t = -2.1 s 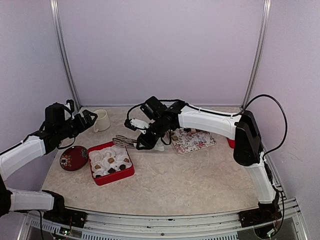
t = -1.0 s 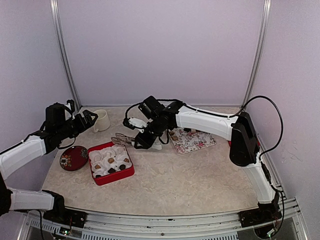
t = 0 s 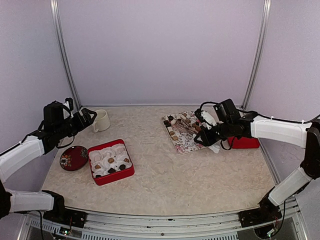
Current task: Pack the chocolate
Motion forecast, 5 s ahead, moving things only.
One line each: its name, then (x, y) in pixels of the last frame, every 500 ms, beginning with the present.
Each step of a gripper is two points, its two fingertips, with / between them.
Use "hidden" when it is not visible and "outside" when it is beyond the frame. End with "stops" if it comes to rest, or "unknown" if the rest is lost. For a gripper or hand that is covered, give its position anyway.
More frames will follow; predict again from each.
metal tongs: (198, 135) (204, 149) (204, 157) (201, 157) stops
red chocolate box: (111, 163) (111, 163) (111, 163) (111, 163) (111, 163) (111, 163) (111, 163) (111, 163) (111, 163) (113, 162) (124, 162)
red square lid: (242, 136) (242, 136) (242, 136) (242, 136) (242, 136) (242, 136) (242, 136) (241, 135) (238, 125) (232, 102) (219, 87)
robot's left gripper: (83, 123)/(96, 114) (86, 123)/(99, 114) (84, 120)/(97, 111) (83, 121)/(96, 112) (83, 122)/(96, 112) (83, 122)/(96, 112) (83, 122)/(96, 113) (81, 127)/(95, 117) (75, 148)/(89, 136) (88, 154)/(101, 143) (105, 158)/(120, 151)
robot's right gripper: (195, 140)/(200, 137) (202, 154)/(208, 152) (201, 161)/(208, 159) (198, 164)/(210, 159) (200, 135)/(216, 131) (223, 127)/(236, 126) (225, 138)/(233, 138) (227, 138)/(228, 138) (228, 130)/(228, 130) (224, 102)/(224, 102) (219, 89)/(219, 89)

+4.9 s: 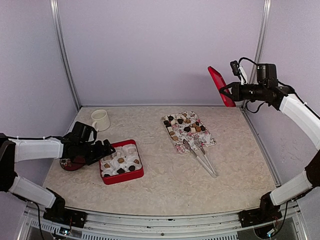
red chocolate box: (121, 162) (142, 162) stops
red square lid: (222, 87) (207, 86) (171, 85) (152, 91) (136, 97) (131, 102) (127, 107) (126, 112) (137, 105) (140, 138) (141, 155)
robot's left gripper: (100, 158)/(115, 151) (121, 154)/(136, 149) (115, 113)/(125, 113) (112, 105)/(116, 125) (119, 110)/(118, 137) (109, 109)/(110, 136) (116, 117)/(115, 133) (115, 130)/(114, 134) (125, 120)/(125, 121) (130, 142)/(130, 141) (131, 152)/(131, 151)
robot's right gripper: (220, 90)/(220, 90) (211, 90)/(211, 90) (187, 89)/(187, 89) (184, 105)/(184, 105) (177, 115)/(177, 114) (177, 117)/(176, 117) (176, 122)/(175, 122) (191, 119)/(166, 111) (187, 100)/(180, 99) (177, 130)/(180, 132) (168, 148)/(173, 150)

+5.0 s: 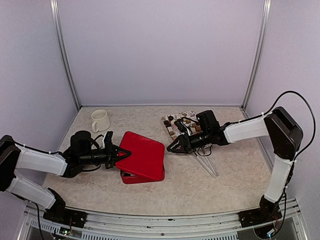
robot's left gripper: (130, 154)/(131, 153) (130, 154)/(131, 151) (126, 156)/(133, 148) (117, 159)/(126, 152) (117, 161)/(121, 158) (121, 162)/(125, 159) (123, 164)/(129, 161) (122, 169)/(130, 165) (121, 167)/(127, 164) (119, 144)/(125, 143) (129, 167)/(130, 168)
robot's right gripper: (168, 149)/(172, 151) (160, 152)/(165, 152) (160, 154)/(166, 153) (160, 154)/(166, 153) (159, 153)/(166, 152) (160, 153)/(166, 152) (161, 155)/(167, 154) (164, 160)/(169, 159) stops

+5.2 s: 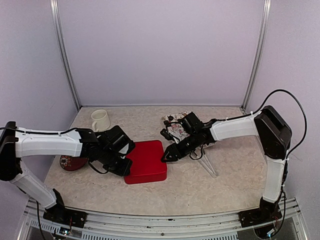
robot's left gripper: (128, 174)/(129, 174) (126, 156)/(126, 156) (127, 145)/(128, 145) (129, 147)/(130, 147) (127, 142)/(127, 142) (123, 144)/(125, 144) (124, 145)/(125, 145) (127, 133)/(128, 133) (125, 147)/(126, 147) (112, 143)/(122, 143) (118, 157)/(128, 157)
robot's right gripper: (162, 161)/(167, 159) (162, 160)/(168, 158) (163, 145)/(169, 143) (163, 148)/(169, 146) (156, 139)/(159, 138) (154, 143)/(157, 142) (155, 143)/(157, 142) (155, 143)/(157, 142) (155, 143)/(157, 142) (160, 147)/(166, 144) (167, 160)/(173, 157)

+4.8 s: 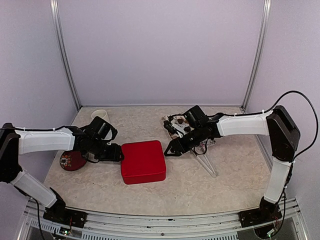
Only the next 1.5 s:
red chocolate box: (143, 163) (148, 164) (153, 164) (154, 164)
red square lid: (143, 161) (148, 161) (153, 162) (154, 163)
robot's left gripper: (113, 157)/(124, 158) (128, 157)/(137, 157) (127, 154)/(142, 155) (102, 114)/(119, 110)
robot's right gripper: (165, 154)/(171, 151) (169, 165)/(175, 163) (173, 158)/(182, 155) (196, 117)/(210, 115)

